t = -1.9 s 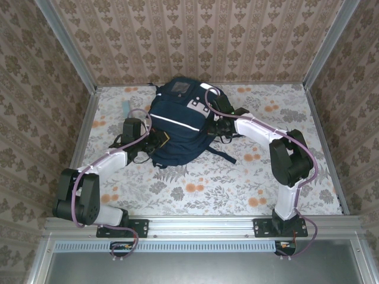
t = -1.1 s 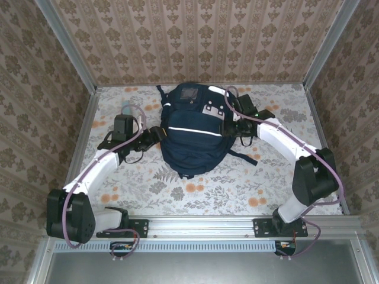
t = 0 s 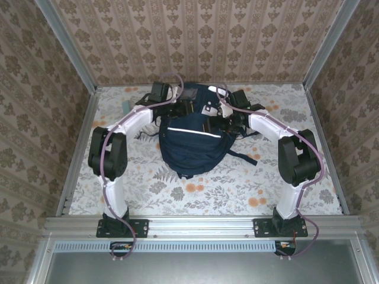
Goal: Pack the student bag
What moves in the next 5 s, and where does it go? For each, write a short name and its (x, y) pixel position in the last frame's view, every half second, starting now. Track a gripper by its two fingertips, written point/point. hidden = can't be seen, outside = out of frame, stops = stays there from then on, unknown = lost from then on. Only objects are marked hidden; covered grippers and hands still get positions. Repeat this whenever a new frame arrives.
navy blue backpack: (195, 128) (195, 128) (195, 127) (195, 127) (195, 127) (195, 127) (196, 126) (201, 125) (201, 125) (202, 124) (203, 122)
left gripper: (193, 106)/(190, 112) (193, 106)/(190, 112) (193, 106)/(190, 112) (193, 106)/(189, 112) (191, 106)/(187, 112) (190, 106)/(186, 112) (191, 106)/(188, 112) (200, 108)/(198, 114) (215, 115)/(211, 121) stops
right gripper: (204, 125)/(207, 131) (203, 127)/(206, 132) (203, 128)/(206, 133) (202, 134)/(210, 139) (202, 145)/(216, 148) (207, 147)/(215, 150) (212, 145)/(218, 149) (224, 136)/(226, 141) (224, 138)/(227, 143) (218, 145)/(223, 150) (211, 148)/(218, 155)

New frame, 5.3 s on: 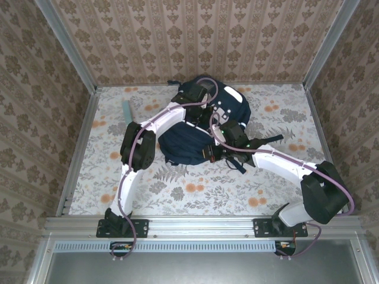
left gripper: (212, 117)/(208, 122) (212, 114)/(208, 119) (199, 109)/(196, 114) (198, 109)/(195, 114) (200, 109)/(197, 114) (191, 118)/(188, 124) (202, 150)/(199, 157) (207, 151)/(204, 156) (206, 150)/(204, 154) (204, 150)/(201, 155) (200, 149)/(198, 154)
right gripper: (203, 153)/(212, 159) (209, 148)/(214, 153) (207, 146)/(211, 151) (207, 147)/(211, 152) (198, 151)/(203, 156) (209, 137)/(216, 146) (206, 134)/(214, 146) (209, 137)/(215, 144) (208, 135)/(214, 143) (208, 135)/(214, 142) (212, 135)/(217, 142)

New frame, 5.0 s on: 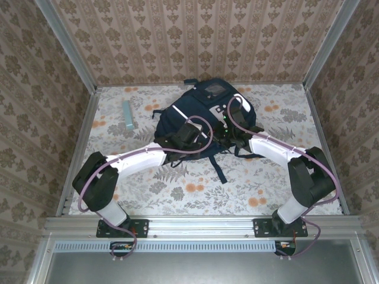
navy blue backpack: (205, 119) (206, 120) (208, 122) (216, 127) (221, 129) (226, 131) stops
left gripper: (200, 149)/(198, 154) (192, 149)/(190, 153) (189, 146)/(187, 151) (197, 144)/(194, 150) (208, 146)/(205, 152) (220, 147)/(216, 154) (207, 144)/(204, 150) (200, 140)/(197, 146) (206, 144)/(203, 150) (212, 147)/(209, 153) (216, 149)/(213, 154)
right gripper: (212, 135)/(217, 142) (212, 135)/(217, 142) (217, 135)/(222, 141) (236, 132)/(242, 140) (233, 135)/(240, 147) (229, 139)/(237, 154) (234, 139)/(240, 148) (236, 138)/(242, 147) (235, 135)/(241, 144) (233, 131)/(239, 141) (233, 130)/(239, 140)

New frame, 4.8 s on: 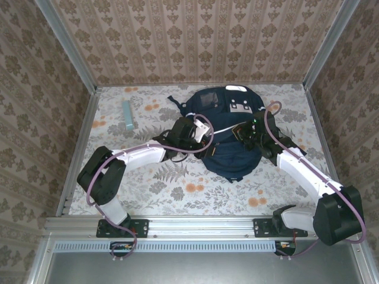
navy blue backpack: (228, 131) (227, 131) (226, 131) (224, 130) (215, 125) (211, 122) stops
teal and cream stapler: (128, 115) (128, 115) (128, 115) (128, 115) hidden (128, 115) (128, 116) (128, 121) (128, 129) (127, 132) (127, 133)
left gripper: (215, 149)/(212, 155) (214, 148)/(211, 154) (204, 148)/(201, 153) (198, 140)/(196, 145) (161, 127)/(157, 133) (138, 115)/(133, 121) (135, 109)/(126, 115) (134, 111)/(124, 118) (133, 117)/(123, 125) (135, 121)/(122, 131) (135, 122)/(118, 135)
right gripper: (233, 130)/(239, 140) (233, 130)/(239, 140) (232, 132)/(239, 142) (228, 131)/(235, 141) (209, 127)/(220, 141) (202, 125)/(216, 141) (203, 128)/(219, 144) (206, 126)/(219, 138) (208, 123)/(216, 131) (204, 125)/(210, 131) (202, 126)/(208, 132)

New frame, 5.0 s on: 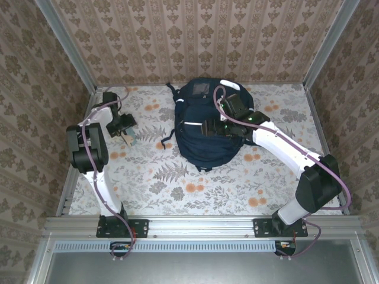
navy blue backpack: (211, 122) (211, 122) (211, 122) (211, 122) (211, 122) (211, 122) (212, 122) (205, 125) (186, 132) (182, 133) (182, 133)
teal and cream stapler: (127, 133) (130, 136) (178, 146) (217, 158) (241, 169) stops
left gripper: (135, 122)/(118, 135) (137, 129)/(123, 137) (188, 142)/(175, 148) (228, 158)/(217, 159) (252, 169)/(241, 166) (251, 155)/(240, 160) (215, 127)/(201, 134) (187, 115)/(171, 124) (170, 129)/(156, 138) (170, 128)/(161, 137) (176, 125)/(172, 132)
right gripper: (202, 127)/(208, 133) (203, 130)/(209, 135) (232, 131)/(239, 140) (257, 134)/(267, 147) (272, 137)/(284, 155) (262, 134)/(276, 154) (243, 118)/(256, 136) (223, 110)/(235, 124) (201, 112)/(215, 125) (222, 135)/(234, 147) (245, 158)/(256, 171)

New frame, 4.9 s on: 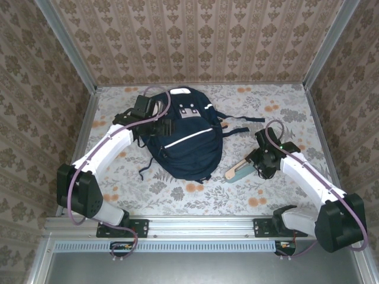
teal and cream stapler: (241, 169) (240, 169) (239, 168) (239, 166) (238, 156) (236, 148) (235, 150) (235, 154) (235, 155) (236, 155) (241, 153)
left gripper: (174, 125)/(169, 133) (186, 127)/(182, 133) (197, 132)/(192, 139) (205, 137)/(201, 143) (224, 141)/(220, 148) (232, 144)/(229, 150) (226, 135)/(223, 141) (215, 126)/(213, 133) (205, 125)/(202, 133) (198, 132)/(195, 138) (201, 146)/(196, 152)
right gripper: (247, 158)/(256, 169) (241, 159)/(253, 175) (241, 159)/(251, 172) (242, 156)/(252, 167) (241, 149)/(251, 159) (241, 141)/(249, 152) (237, 132)/(248, 146) (230, 133)/(246, 148) (224, 149)/(241, 156) (227, 149)/(241, 155) (234, 147)/(245, 153)

